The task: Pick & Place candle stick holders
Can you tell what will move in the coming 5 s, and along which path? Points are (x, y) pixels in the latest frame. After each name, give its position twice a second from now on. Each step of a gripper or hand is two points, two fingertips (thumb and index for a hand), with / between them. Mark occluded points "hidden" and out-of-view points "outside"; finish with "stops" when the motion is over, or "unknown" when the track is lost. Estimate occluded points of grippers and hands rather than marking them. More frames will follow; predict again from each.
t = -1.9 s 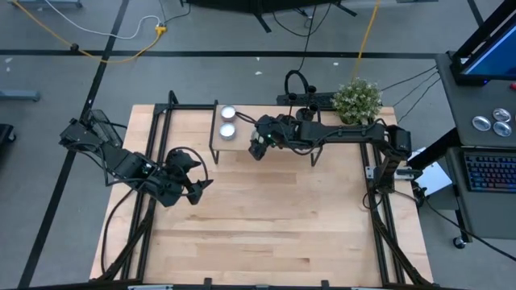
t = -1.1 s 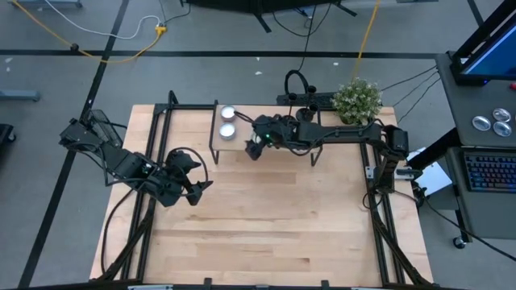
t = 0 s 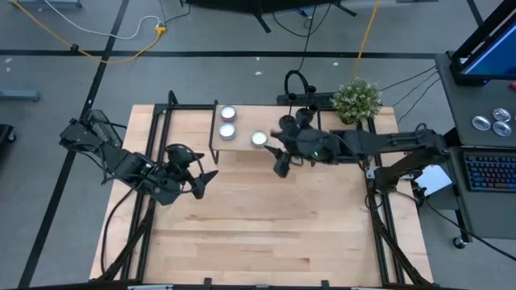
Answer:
robot's left gripper: (205, 154)/(219, 170) (239, 153)/(250, 173) (258, 142)/(273, 156) (251, 137)/(269, 147) (247, 142)/(266, 150) (250, 143)/(268, 151) (250, 139)/(269, 147) (252, 139)/(271, 146) (252, 134)/(270, 141) stops
robot's right gripper: (264, 145)/(270, 135) (291, 159)/(292, 159) (309, 165)/(309, 165) stops

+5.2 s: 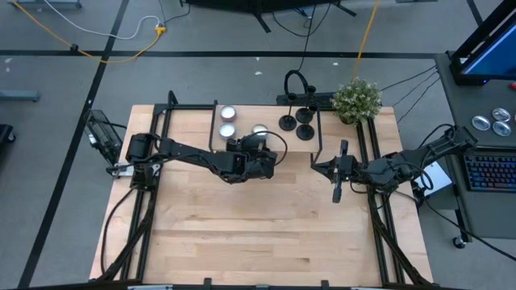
robot's left gripper: (253, 135)/(266, 139) (256, 140)/(267, 145) (265, 131)/(275, 139) (262, 125)/(275, 136) (257, 122)/(272, 133) (255, 119)/(271, 129) (259, 122)/(272, 135) (259, 120)/(272, 134) (261, 121)/(275, 131) (255, 122)/(270, 131) (256, 122)/(271, 131)

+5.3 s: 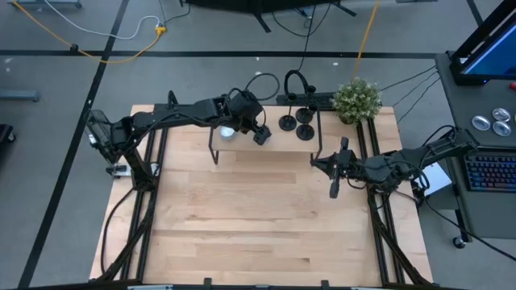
white tealight candle in metal cup: (262, 133) (262, 133) (262, 133) (262, 132) (261, 131) (261, 131) (262, 130) (261, 130) (260, 130) (259, 130) (248, 129)

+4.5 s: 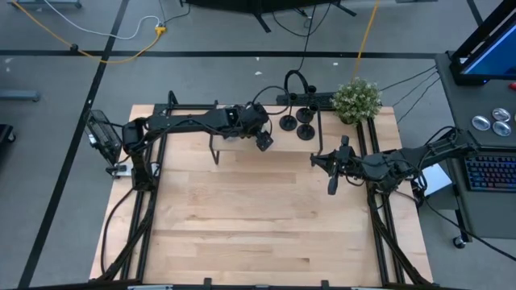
white tealight candle in metal cup: (259, 130) (248, 129) (247, 130) hidden hidden hidden hidden hidden hidden hidden (244, 126)
robot's left gripper: (257, 122)/(267, 133) (255, 117)/(264, 128) (256, 117)/(264, 126) (263, 129)/(268, 137) (259, 138)/(260, 139) (259, 140)/(259, 140) (253, 137)/(253, 137) (255, 132)/(255, 132) (248, 124)/(248, 124) (216, 139)/(216, 139) (202, 157)/(202, 157)
robot's right gripper: (311, 158)/(311, 158) (311, 158)/(311, 158) (311, 158)/(311, 158) (311, 158)/(311, 158) (311, 158)/(311, 158) (311, 158)/(311, 158) (311, 158)/(311, 158) (311, 158)/(311, 158) (311, 158)/(311, 158) (317, 157)/(317, 157) (324, 158)/(324, 158)

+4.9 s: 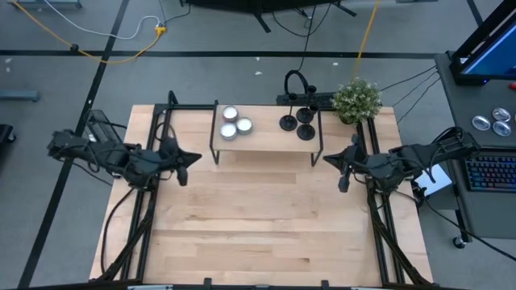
gloved human hand: outside outside outside outside outside outside outside outside outside (507, 228)/(485, 223) (503, 214)/(479, 208)
robot's left gripper: (203, 154)/(203, 154) (198, 169)/(198, 169) (196, 176)/(196, 176) stops
robot's right gripper: (323, 158)/(323, 158) (326, 158)/(326, 158) (335, 158)/(335, 158) (329, 168)/(329, 168) (327, 175)/(327, 175) (325, 184)/(325, 184) stops

